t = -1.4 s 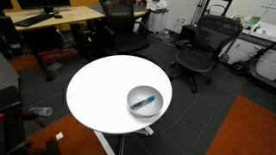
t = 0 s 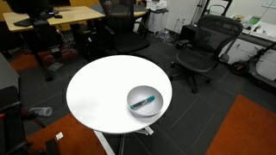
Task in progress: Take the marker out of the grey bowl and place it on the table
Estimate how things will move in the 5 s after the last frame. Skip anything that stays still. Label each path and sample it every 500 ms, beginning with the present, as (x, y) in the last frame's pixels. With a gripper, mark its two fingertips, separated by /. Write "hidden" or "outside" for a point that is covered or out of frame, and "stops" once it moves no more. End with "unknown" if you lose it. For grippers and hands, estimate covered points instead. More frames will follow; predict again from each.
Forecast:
marker with teal cap: (142, 102) (142, 102) (142, 102) (142, 102) (142, 102) (142, 102) (142, 102) (142, 102) (142, 102) (143, 103) (146, 98)
gripper: (59, 57)/(51, 46) (99, 71)/(91, 58) (129, 85)/(120, 72) (146, 96)/(135, 82) (149, 101)/(139, 87) (151, 104)/(141, 91) (151, 106)/(142, 94) (150, 108)/(141, 96) (148, 107)/(142, 100) (146, 105)/(144, 103) (150, 101)/(148, 99)

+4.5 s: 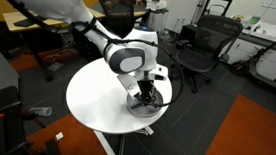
marker with teal cap: (143, 103) (146, 98) (140, 89) (120, 81) (102, 81) (104, 89) (107, 96) (109, 99) (109, 103) stops
gripper: (146, 105)/(144, 103) (150, 100)/(148, 98) (145, 91)/(143, 89) (123, 81)/(122, 79) (102, 82)/(102, 80) (106, 90)/(106, 88) (109, 99)/(110, 96) (112, 102)/(113, 99) (111, 103)/(115, 92) (109, 94)/(113, 81) (103, 89)/(108, 76)

